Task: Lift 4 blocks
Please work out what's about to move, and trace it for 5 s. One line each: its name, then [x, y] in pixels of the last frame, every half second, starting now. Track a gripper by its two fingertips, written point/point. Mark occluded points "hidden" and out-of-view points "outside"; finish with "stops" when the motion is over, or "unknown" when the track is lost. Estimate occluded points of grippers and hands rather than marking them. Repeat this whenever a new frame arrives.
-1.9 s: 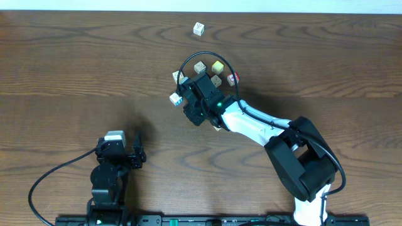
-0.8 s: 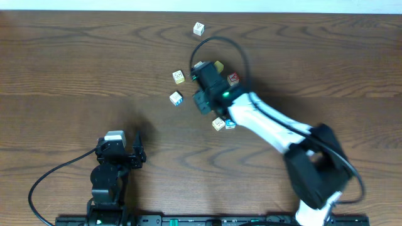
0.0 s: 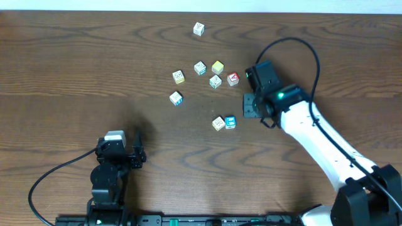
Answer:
blue-topped letter block: [230, 122] [229, 122] [229, 122] [229, 122] [222, 124] stops
robot's right gripper: [252, 106]/[259, 106] [244, 115]/[251, 116] [237, 118]/[243, 118] [237, 118]/[243, 118] [231, 119]/[237, 119] stops

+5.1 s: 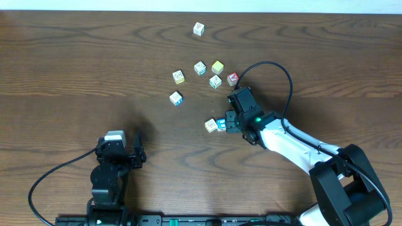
robot's left gripper: [121, 129]/[144, 131] [121, 129]/[144, 131] [120, 129]/[144, 130] [118, 110]/[142, 112] [147, 69]/[167, 73] [177, 95]/[194, 101] [169, 97]/[188, 105] [170, 97]/[188, 106] [173, 91]/[189, 100] [172, 92]/[184, 99] [172, 91]/[187, 100]
robot's right gripper: [230, 118]/[240, 118] [225, 103]/[238, 102] [219, 96]/[234, 93] [232, 71]/[248, 68] [251, 72]/[269, 70] [266, 78]/[281, 78] [265, 83]/[278, 82] [264, 81]/[278, 81] stops

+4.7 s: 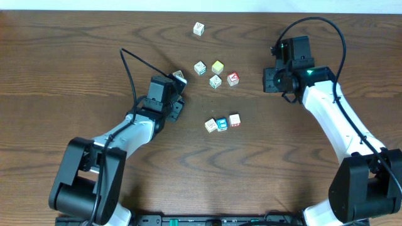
robot's left gripper: [170, 92]/[185, 101] [176, 94]/[185, 100] [175, 95]/[184, 100] [175, 91]/[184, 95] [181, 103]/[189, 106] [190, 118]/[199, 121] [190, 125]/[201, 128] [189, 110]/[207, 120] [180, 99]/[198, 107] [183, 98]/[200, 107] [185, 104]/[201, 113]

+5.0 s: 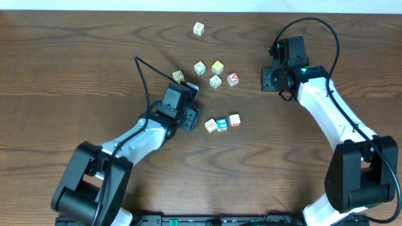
robot's left gripper: [185, 104]/[201, 113] [187, 105]/[200, 112] [189, 108]/[197, 112] [191, 112]/[204, 118] [192, 112]/[199, 115] [197, 118]/[203, 120] [196, 122]/[203, 123] [203, 122]/[210, 123] stops

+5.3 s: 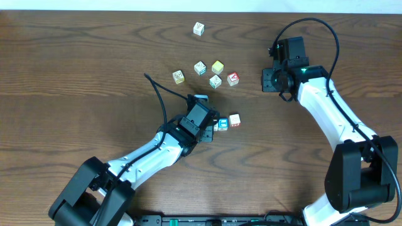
robot's left gripper: [206, 123]/[213, 124] [204, 123]/[213, 124] [204, 123]/[213, 125] [203, 124]/[213, 126] [202, 124]/[214, 126] [203, 121]/[215, 123] [202, 111]/[215, 113] [187, 102]/[188, 102] [173, 100]/[174, 100] [179, 111]/[180, 111] [183, 114]/[184, 114]
robot's right gripper: [265, 80]/[276, 80] [265, 80]/[276, 80] [265, 80]/[276, 80] [265, 80]/[276, 80] [265, 80]/[276, 80] [265, 80]/[276, 80] [265, 80]/[276, 80] [269, 80]/[270, 80] [279, 82]/[279, 82] [254, 96]/[254, 96] [239, 102]/[239, 102]

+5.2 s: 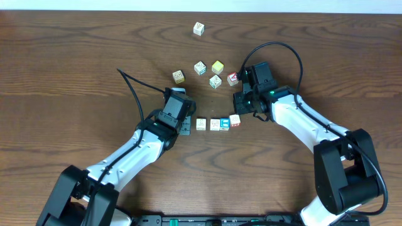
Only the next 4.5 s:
robot's left gripper: [184, 114]/[185, 115] [185, 117]/[186, 117] [186, 118]/[187, 118] [186, 118]/[187, 118] [187, 116]/[188, 116] [187, 116]/[188, 116] [188, 115]/[189, 115] [188, 115]/[189, 115] [192, 115]/[193, 115] [193, 117]/[194, 117]
robot's right gripper: [239, 102]/[239, 102] [233, 107]/[233, 107] [236, 112]/[236, 112] [237, 113]/[237, 113] [236, 114]/[236, 114] [234, 114]/[234, 114] [234, 114]/[234, 114] [234, 109]/[234, 109] [251, 110]/[251, 110] [253, 120]/[253, 120]

